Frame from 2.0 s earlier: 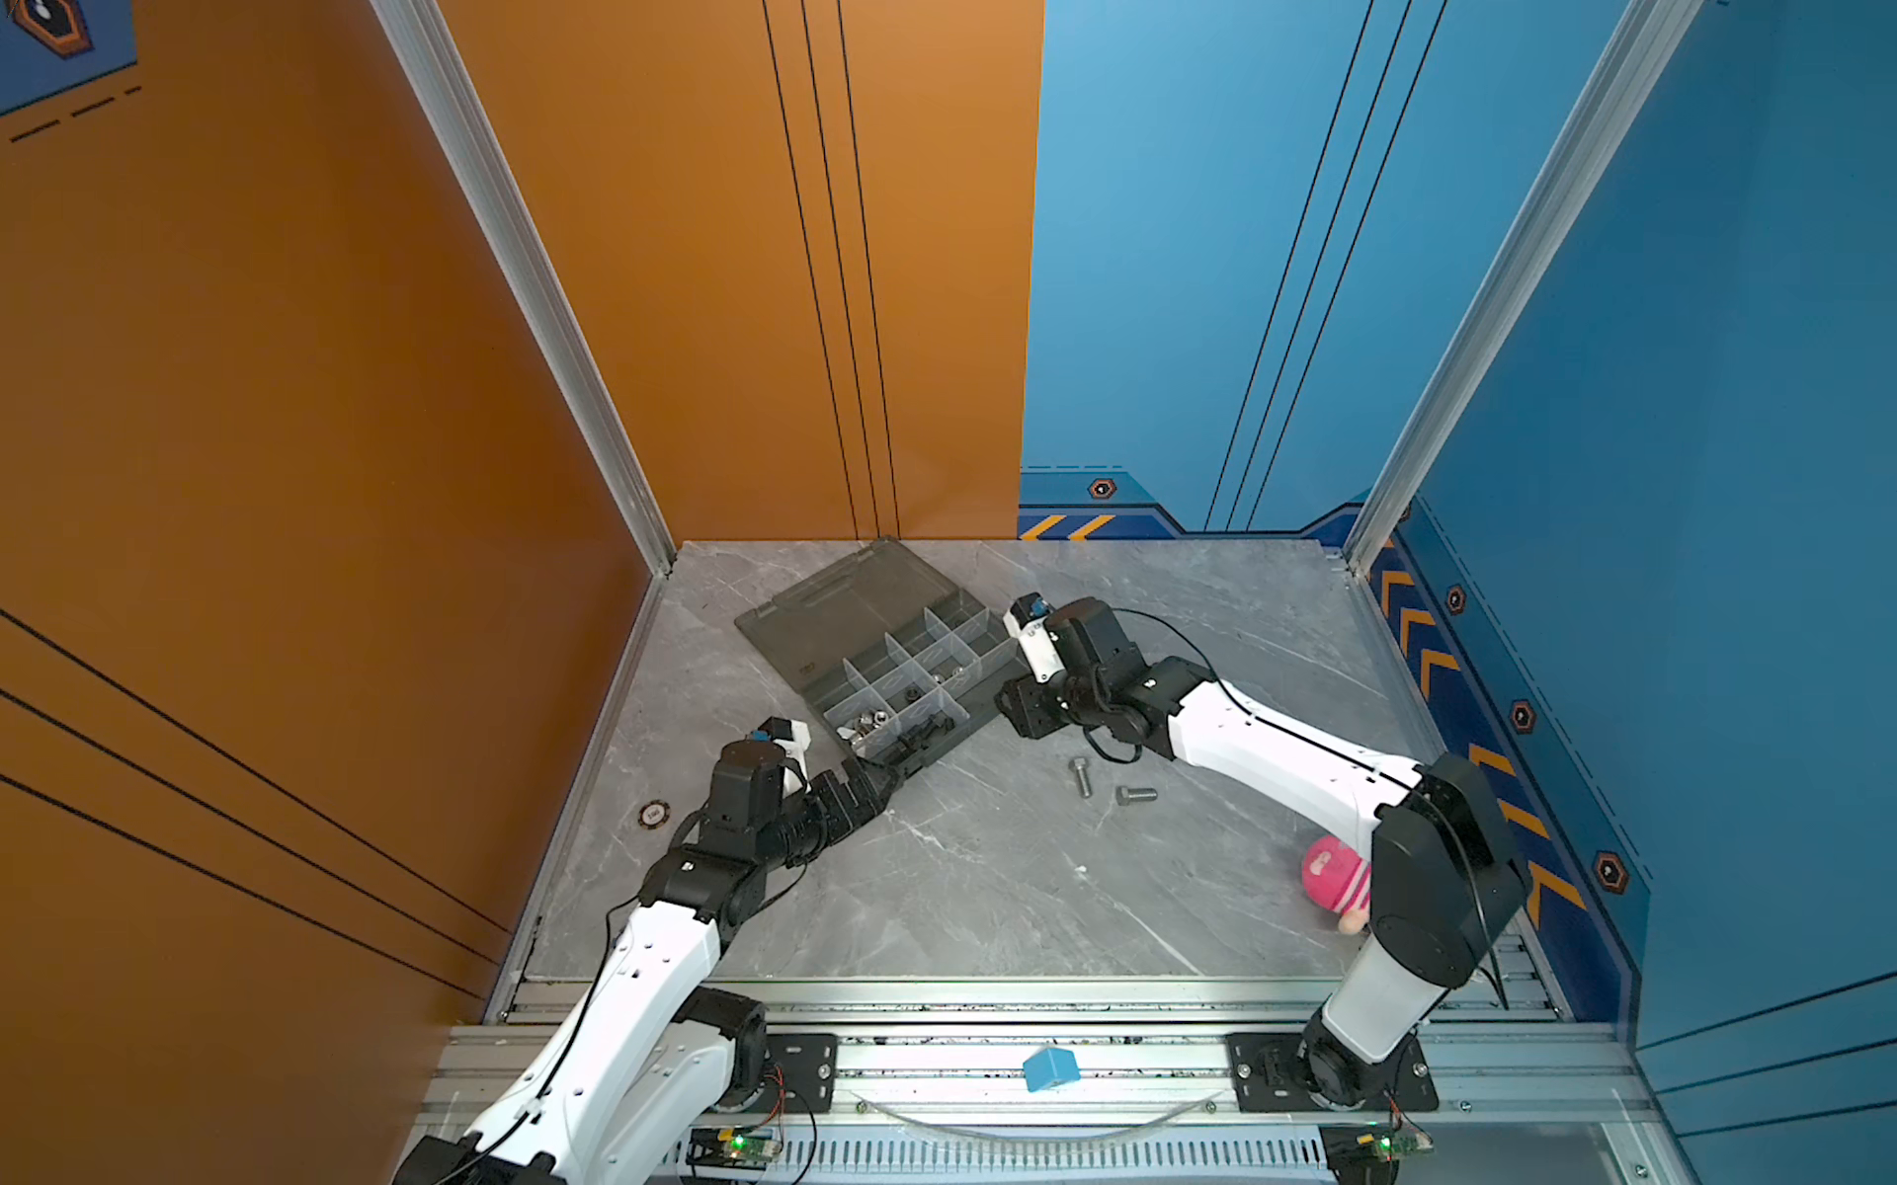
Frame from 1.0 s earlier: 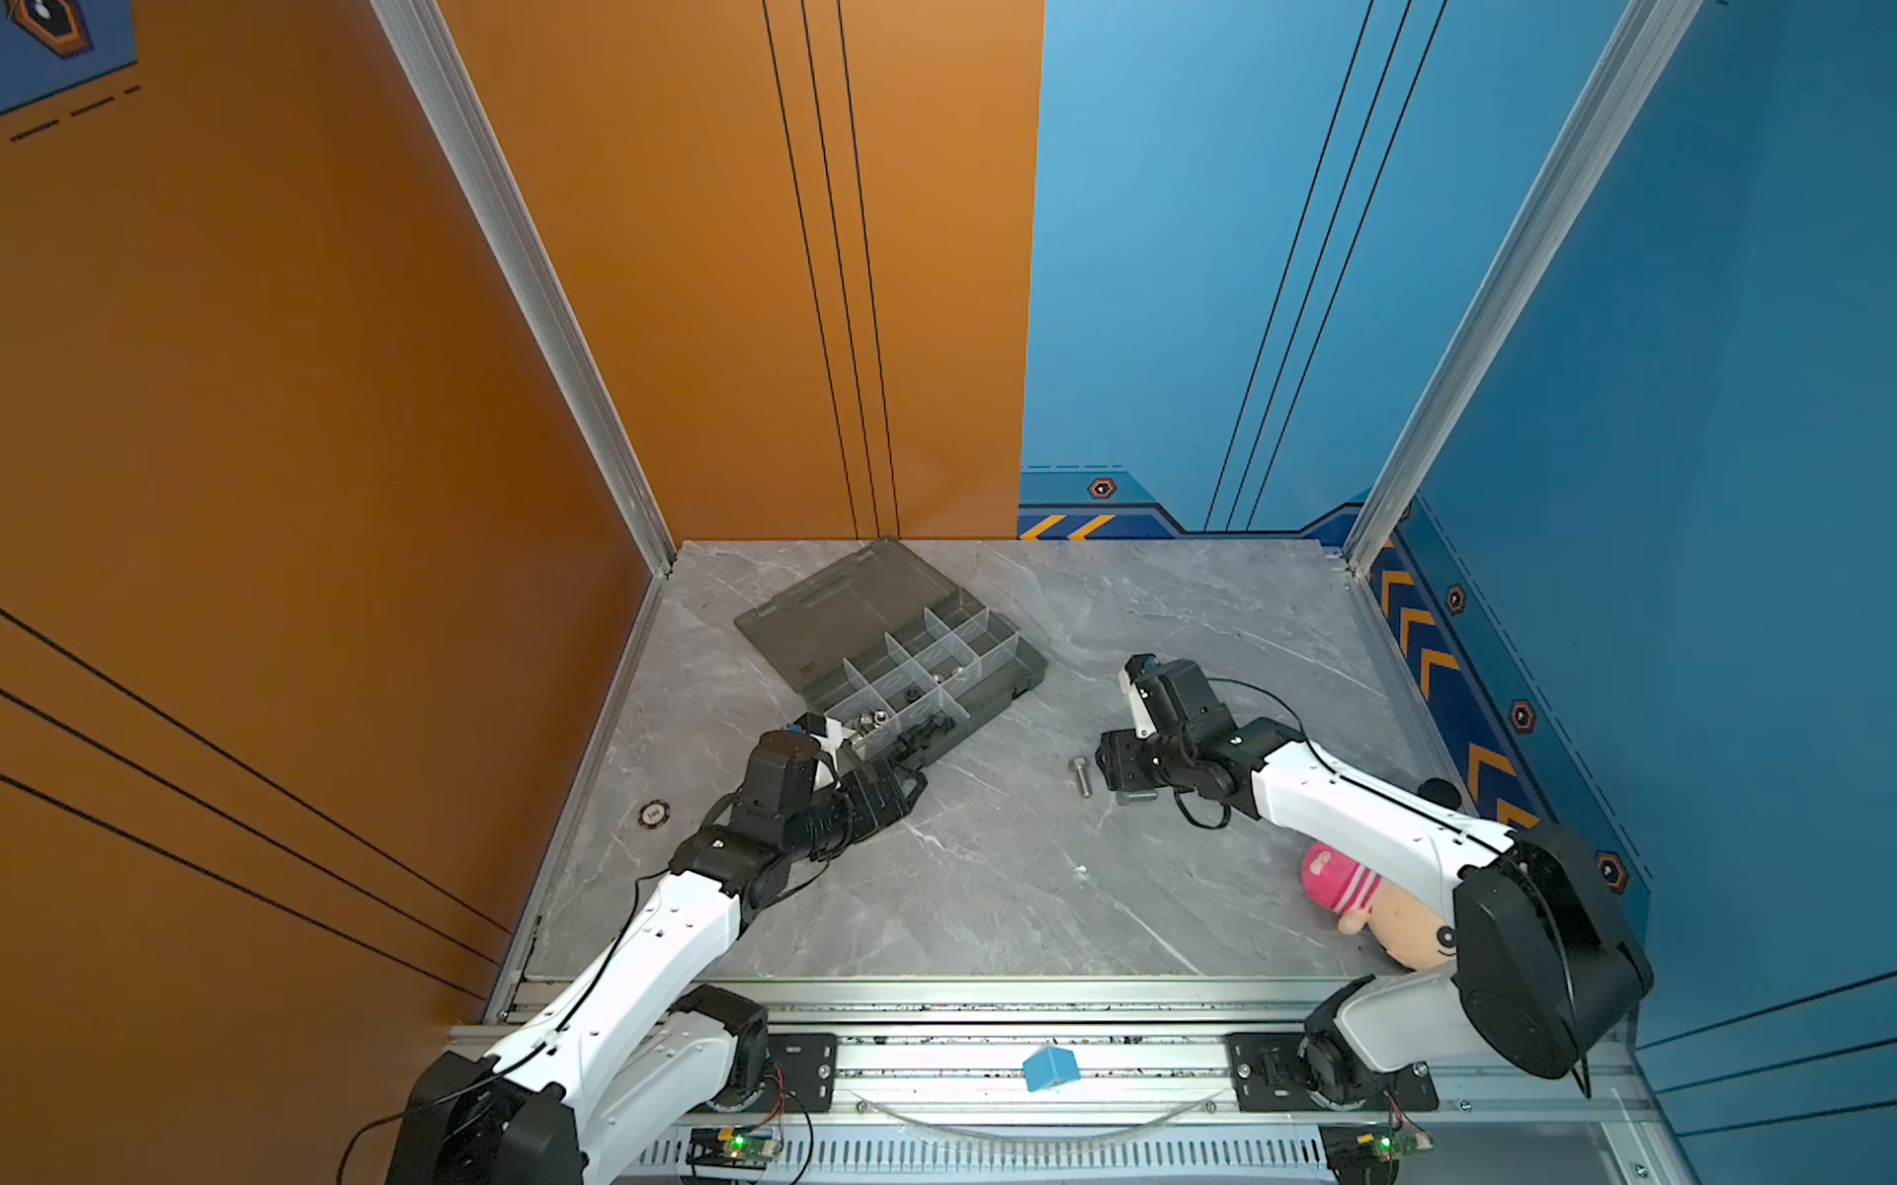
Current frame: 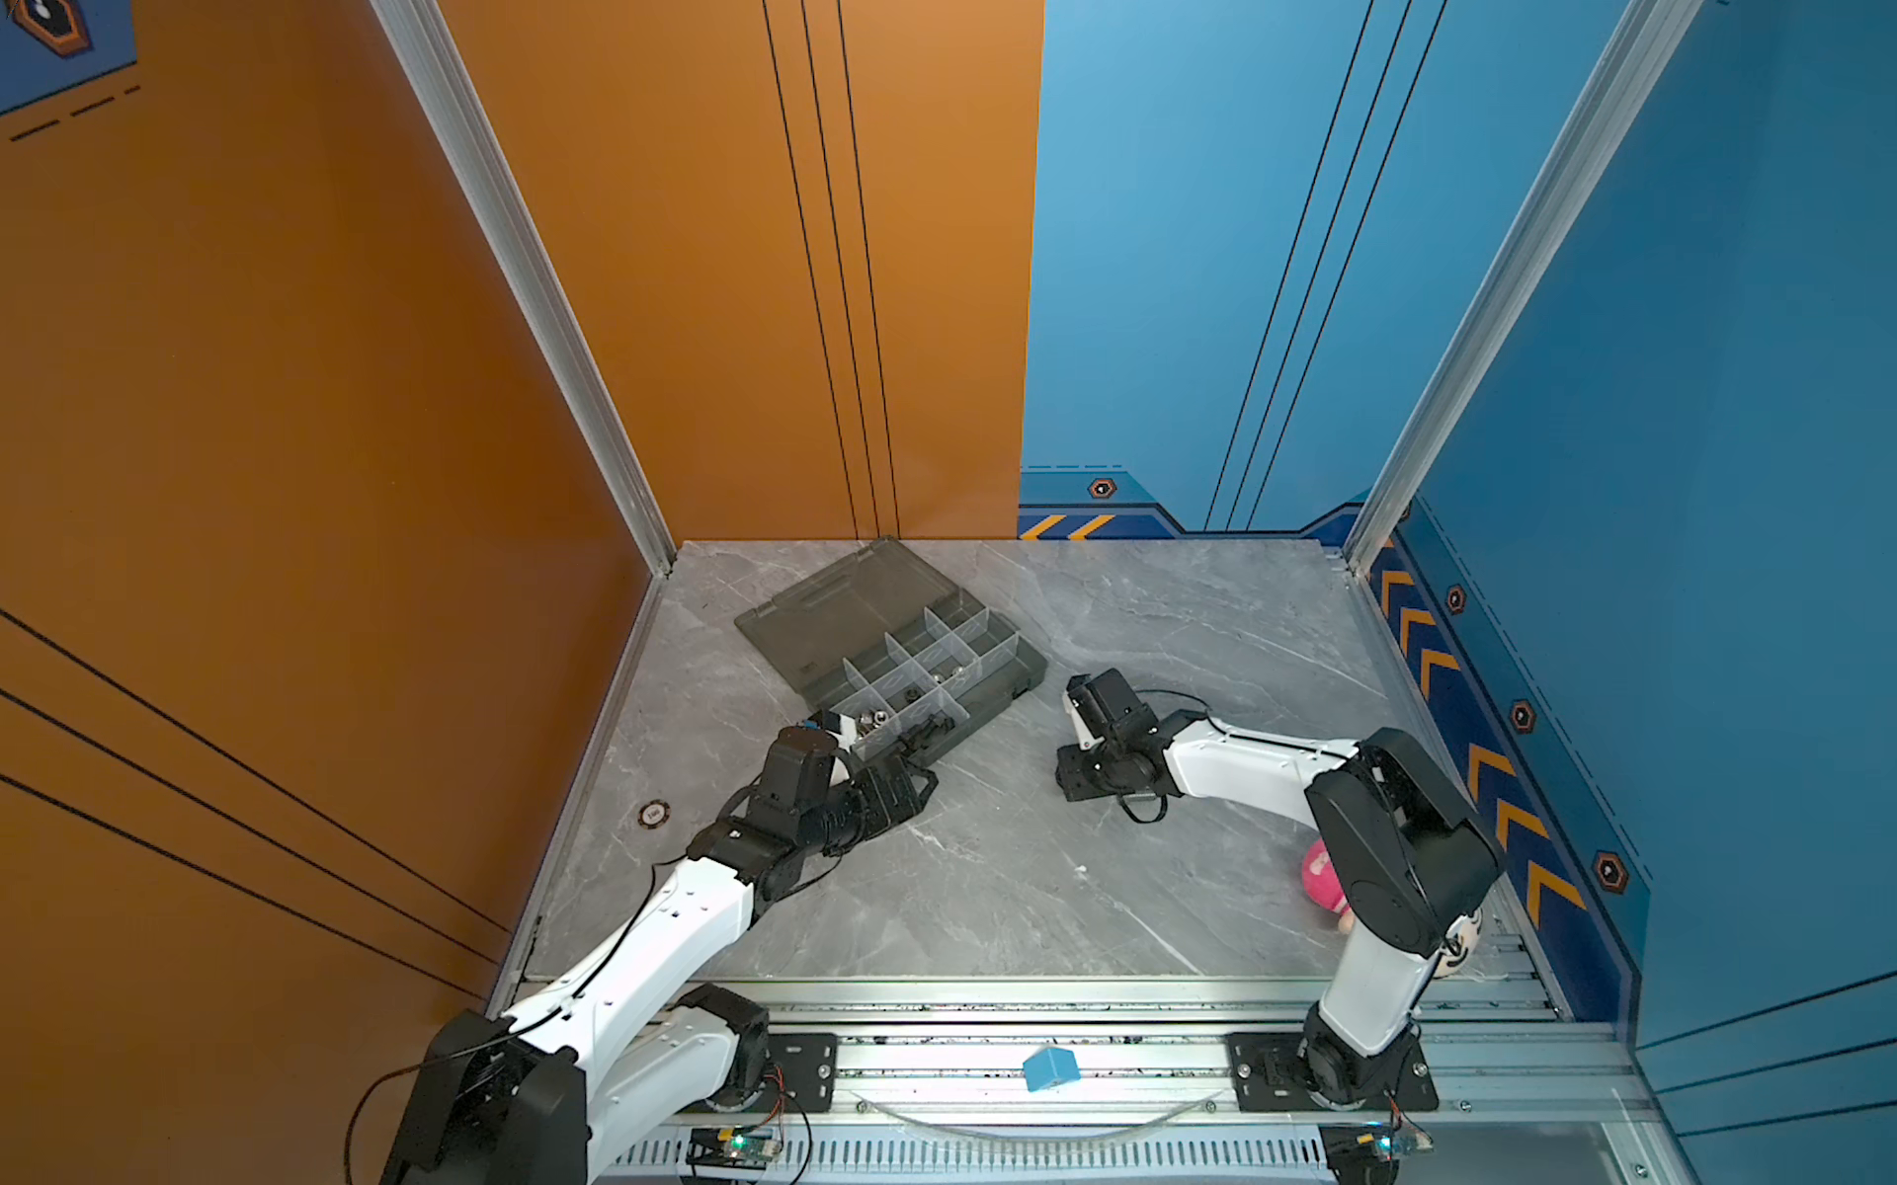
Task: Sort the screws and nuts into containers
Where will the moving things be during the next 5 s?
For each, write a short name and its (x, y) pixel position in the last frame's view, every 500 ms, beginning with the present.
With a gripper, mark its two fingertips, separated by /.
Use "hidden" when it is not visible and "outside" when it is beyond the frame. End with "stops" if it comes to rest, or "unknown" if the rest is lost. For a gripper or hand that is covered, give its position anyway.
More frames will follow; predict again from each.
robot's right gripper: (1058, 779)/(1085, 774) (1061, 776)/(1069, 774) (1036, 723)/(1043, 721) (988, 672)/(994, 668) (969, 686)/(975, 682) (967, 692)/(983, 681) (991, 686)/(1016, 673) (1073, 748)/(1099, 735) (1109, 794)/(1132, 774) (1128, 810)/(1146, 786) (1128, 811)/(1143, 790)

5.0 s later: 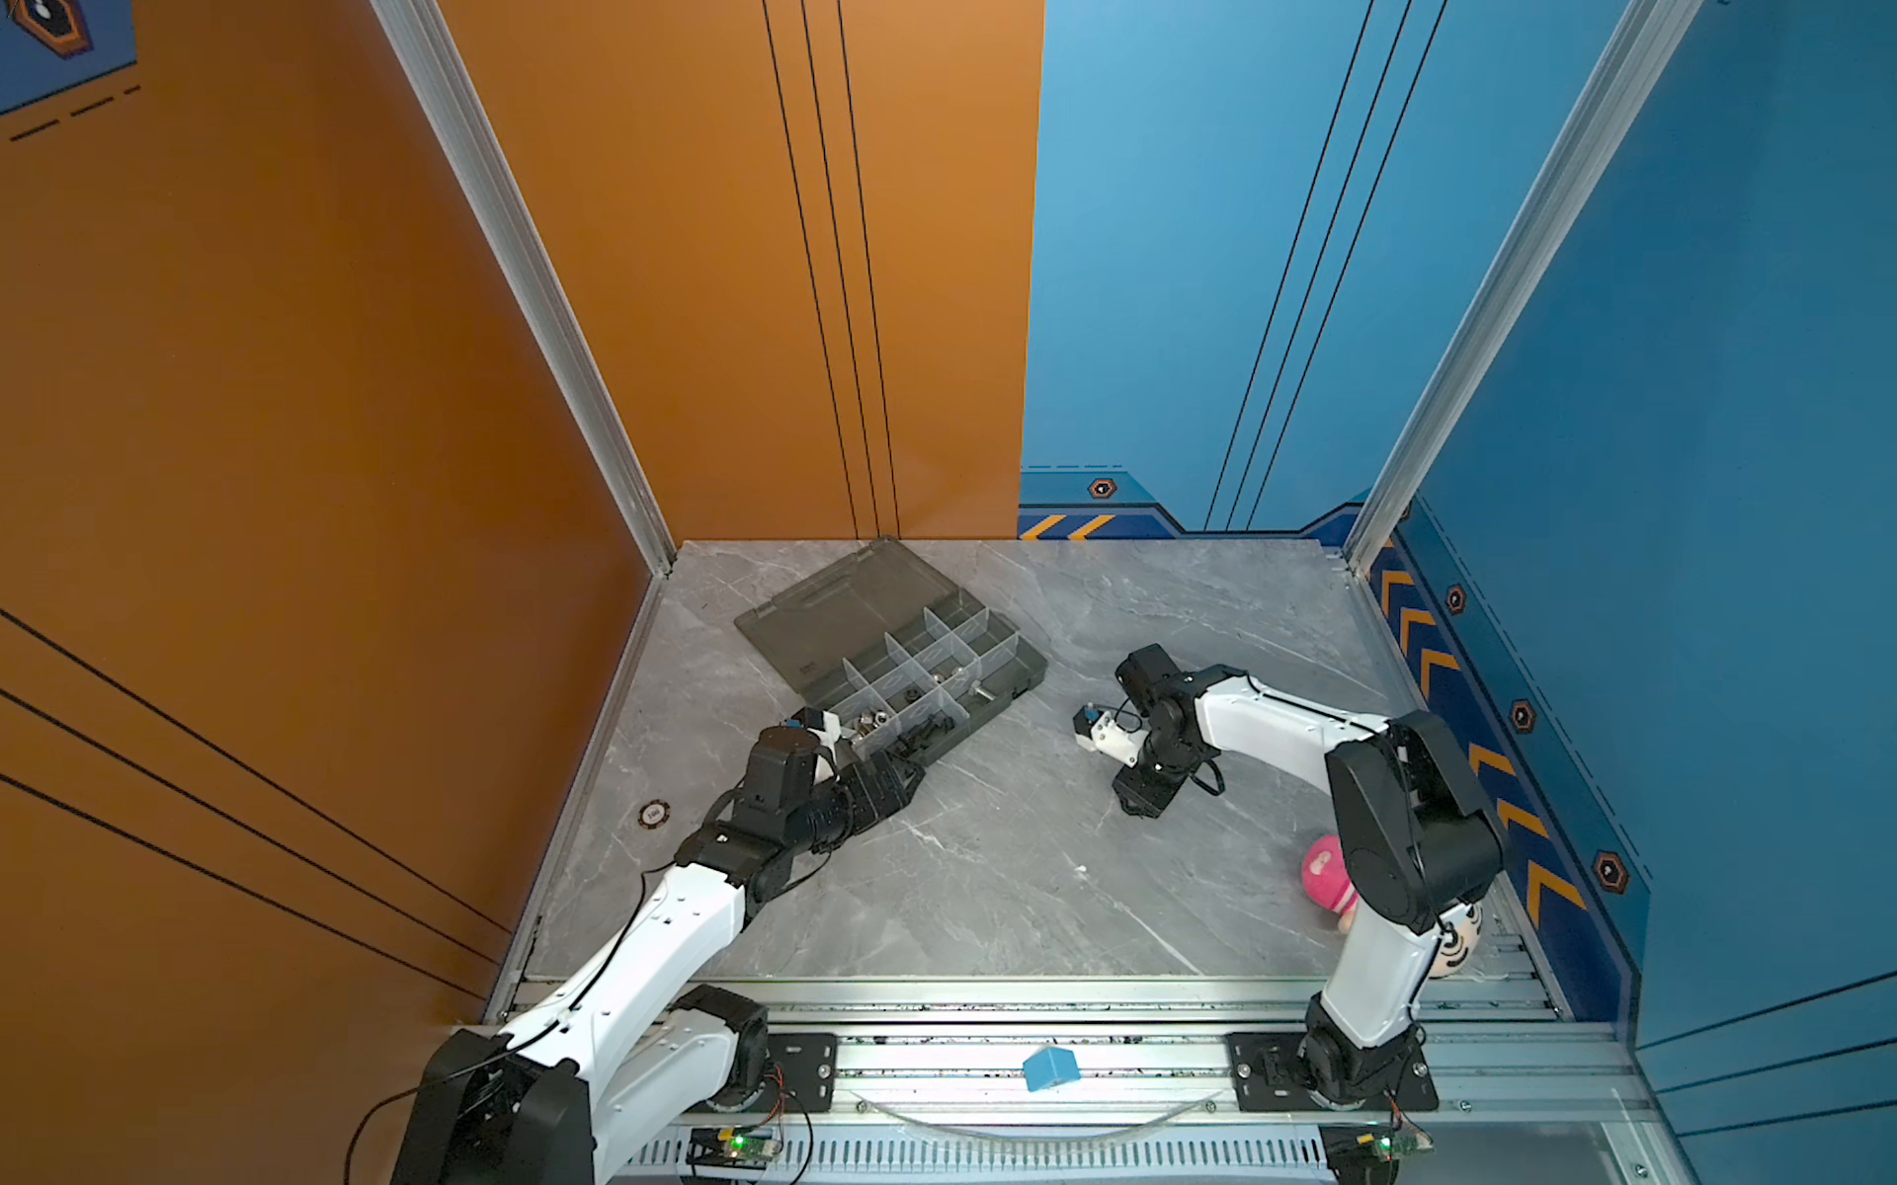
robot's left gripper: (871, 803)/(921, 770) (871, 803)/(921, 770) (871, 802)/(921, 770) (871, 802)/(921, 771) (866, 797)/(915, 766) (860, 799)/(909, 766) (858, 798)/(906, 765) (854, 802)/(903, 769) (818, 757)/(880, 732) (757, 737)/(833, 723) (738, 726)/(818, 721)
robot's right gripper: (1128, 811)/(1143, 790) (1132, 799)/(1138, 793) (1111, 794)/(1116, 791) (1057, 701)/(1062, 698) (1002, 663)/(1008, 660) (993, 661)/(999, 658) (994, 659)/(1001, 656) (992, 668)/(1012, 659) (1048, 649)/(1075, 638) (1191, 684)/(1227, 676) (1234, 718)/(1275, 716)

